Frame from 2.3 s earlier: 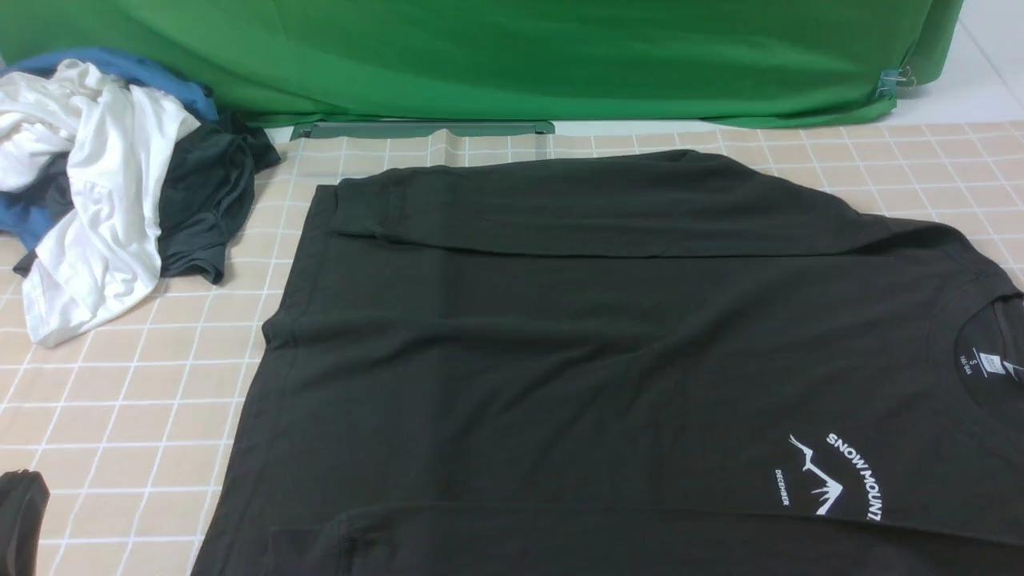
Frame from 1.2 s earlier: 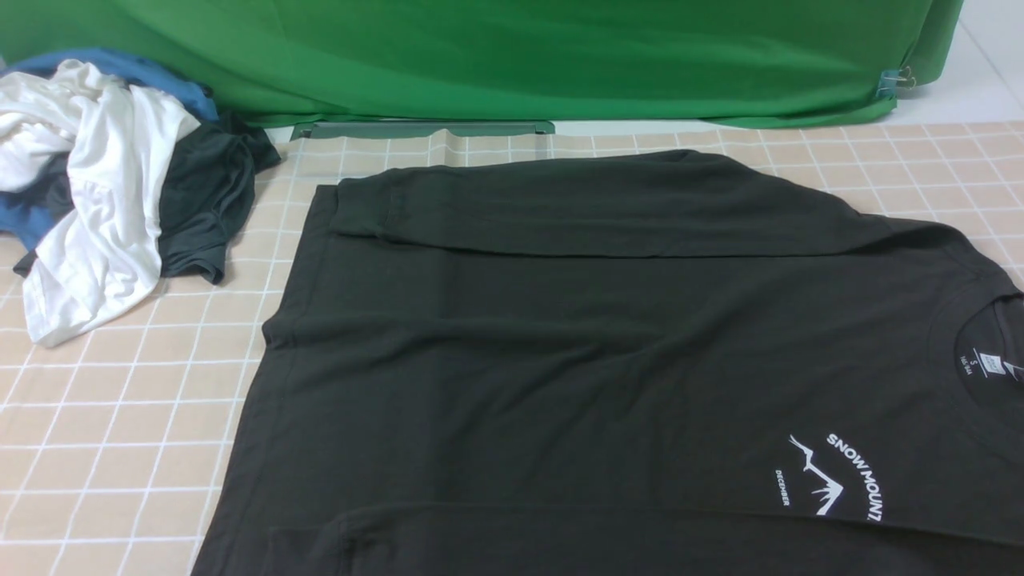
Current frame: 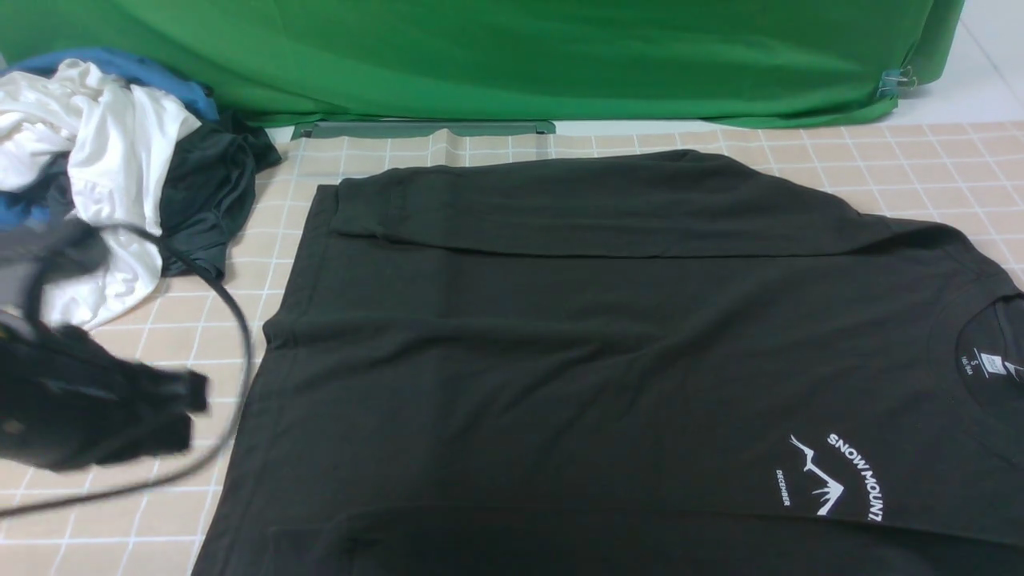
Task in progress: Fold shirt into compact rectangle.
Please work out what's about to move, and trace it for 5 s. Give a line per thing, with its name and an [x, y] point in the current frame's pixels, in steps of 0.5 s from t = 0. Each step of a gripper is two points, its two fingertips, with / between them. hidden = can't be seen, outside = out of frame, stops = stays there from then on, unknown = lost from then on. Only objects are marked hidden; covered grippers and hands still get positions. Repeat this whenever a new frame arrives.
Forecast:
robot's left gripper: [212, 442]/[214, 442] [291, 543]/[299, 544] [288, 544]/[350, 562] outside [345, 360]/[348, 361] [324, 245]/[327, 246] [319, 259]/[347, 269] [343, 211]/[400, 213] [369, 237]/[420, 232] [392, 227]/[395, 227] [370, 186]/[375, 186]

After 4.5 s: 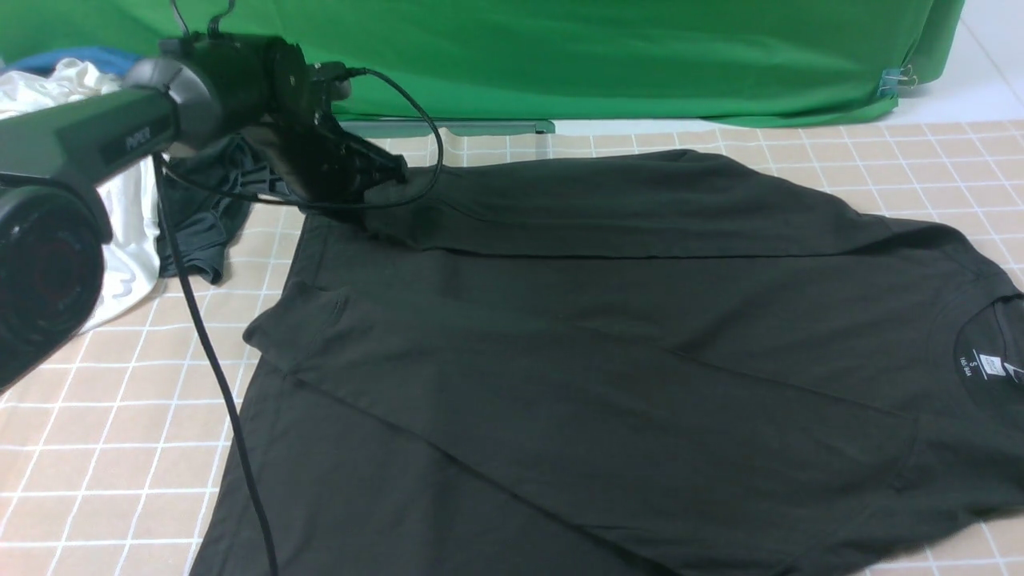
robot's left gripper: [392, 227]/[395, 227] [370, 186]/[375, 186] [323, 345]/[328, 345] [302, 419]/[319, 418] [234, 551]/[300, 551] outside outside outside outside outside [212, 561]/[217, 560]
robot's right gripper: outside outside outside outside outside outside outside [1022, 384]/outside [873, 525]/[913, 491] outside/[834, 534] [795, 561]/[799, 551]

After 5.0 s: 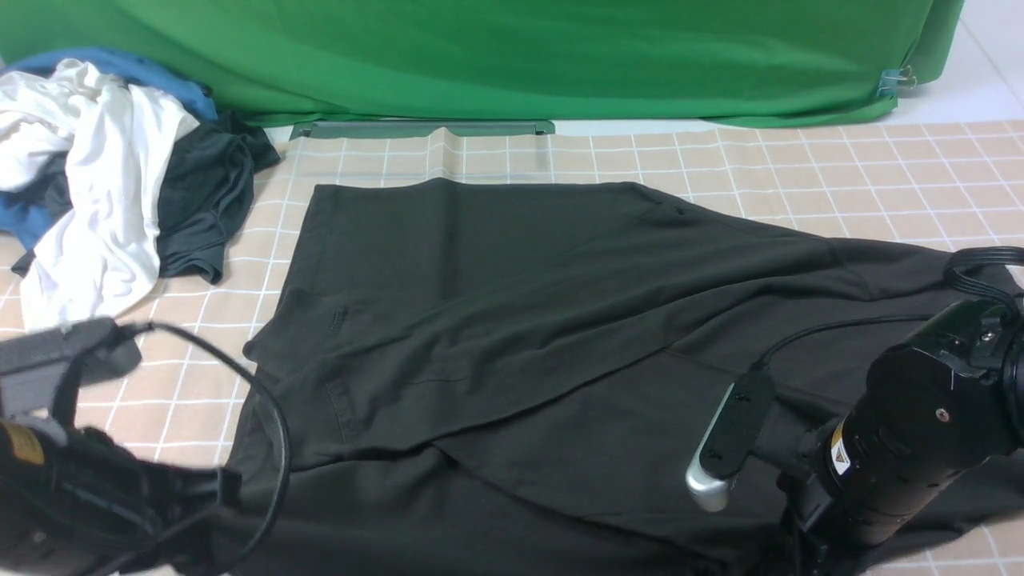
dark long-sleeve shirt: [603, 392] [600, 318] [600, 256] [621, 264] [621, 265] [621, 263] [621, 259] [621, 259] [621, 259] [616, 255] [611, 251]
robot's left gripper: [212, 561]/[217, 560] [256, 293]/[261, 292] [338, 120]/[342, 118] [352, 144]/[367, 137] [483, 162]/[494, 159] [642, 263]/[643, 263] [629, 214]/[631, 214] [449, 117]/[451, 118] [475, 237]/[477, 237] [454, 184]/[456, 185] [357, 167]/[359, 167]
robot's right gripper: [795, 561]/[799, 551] [817, 395]/[822, 386] [764, 185]/[770, 179] [703, 185]/[712, 175] [784, 131]/[791, 126] [905, 153]/[909, 152] [824, 141]/[828, 140] [903, 68]/[908, 66] [907, 124]/[911, 122] [893, 123]/[897, 122] [962, 136]/[967, 134]

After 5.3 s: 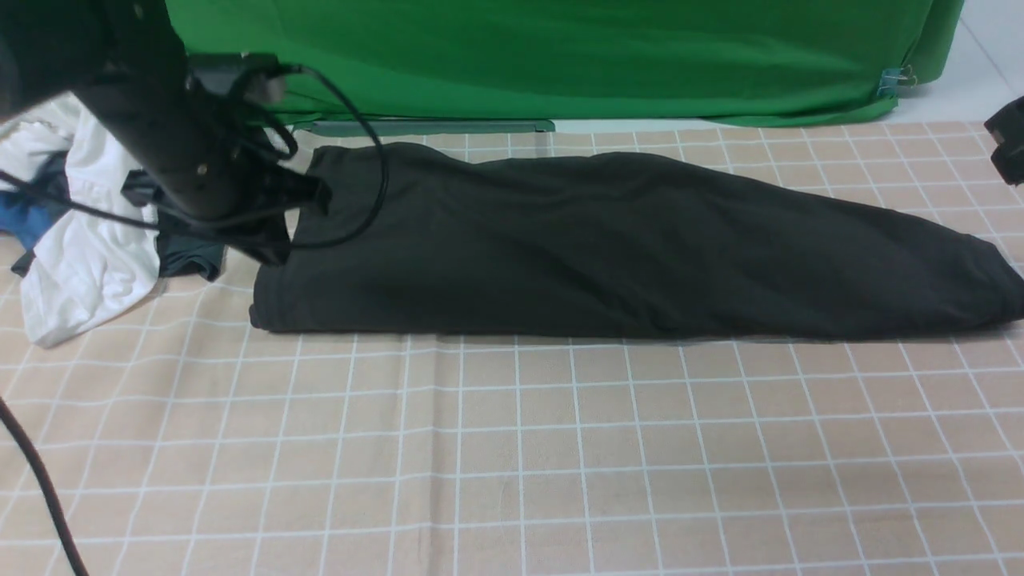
dark long-sleeve shirt: [611, 251] [611, 251] [616, 254] [616, 256] [613, 282] [587, 364] [541, 453] [528, 461] stops
robot's left gripper: [315, 264]/[319, 265] [281, 306]/[356, 308] [327, 340]/[343, 340] [306, 301]/[323, 302] [297, 298]/[314, 299] [206, 398]/[228, 399] [137, 503]/[176, 504] [179, 410]/[232, 410] [210, 523]/[213, 523] [200, 492]/[203, 492] [183, 464]/[186, 464]
robot's right gripper: [1009, 165]/[1015, 163] [1012, 166]/[1017, 164] outside [1002, 279]/outside [968, 308]/[978, 309] outside outside [985, 421]/[990, 421] [908, 460]/[912, 459] [1020, 429]/outside [995, 500]/outside

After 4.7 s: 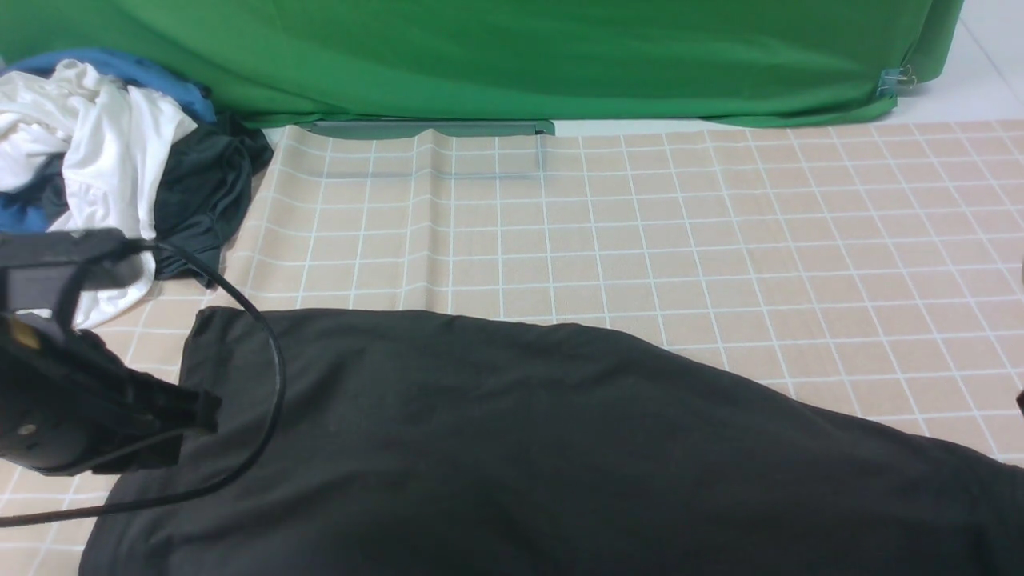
dark long-sleeve shirt: [528, 461] [528, 461] [541, 459] [608, 448] [525, 448] [484, 449] [451, 450] stops
robot's left gripper: [194, 460]/[197, 460] [183, 469]/[186, 470] [184, 472]/[186, 473] [189, 475]/[192, 476] [206, 470]/[209, 470] [206, 441]/[209, 441] [152, 439]/[155, 439] [214, 405]/[216, 405] [324, 469]/[327, 469] [275, 547]/[277, 547] [293, 371]/[295, 370]
robot's right gripper: outside [979, 528]/outside outside outside [695, 297]/[708, 296] [387, 333]/[401, 331] [248, 381]/[289, 377] [444, 285]/[453, 280] [550, 415]/[554, 412] [552, 528]/[556, 525] [575, 524]/[579, 520]

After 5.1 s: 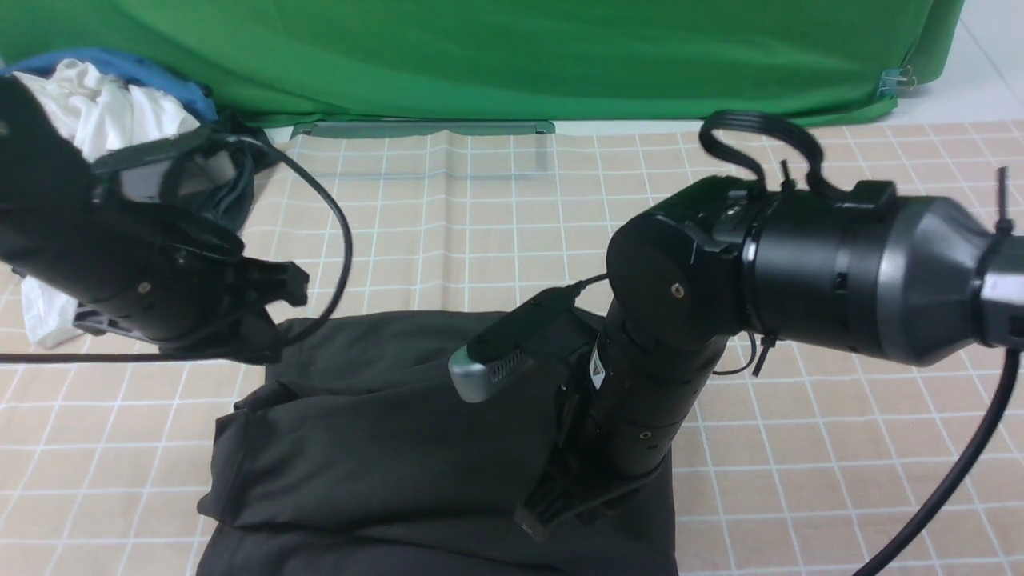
robot's left gripper: [305, 363]/[308, 363] [384, 405]/[434, 422] [394, 435]/[409, 442] [383, 368]/[385, 369] [377, 360]/[383, 363] [321, 434]/[329, 437] [262, 489]/[264, 489] [267, 461]/[269, 461] [145, 352]/[148, 353] [83, 320]/[86, 321] [78, 296]/[82, 297]
robot's right gripper: [573, 512]/[577, 508] [575, 508]/[579, 504] [574, 505]/[578, 501] [564, 494]/[568, 490] [562, 491]/[566, 487] [565, 501]/[569, 497] [586, 532]/[590, 529] [603, 483]/[607, 479] [802, 158]/[808, 154] outside outside

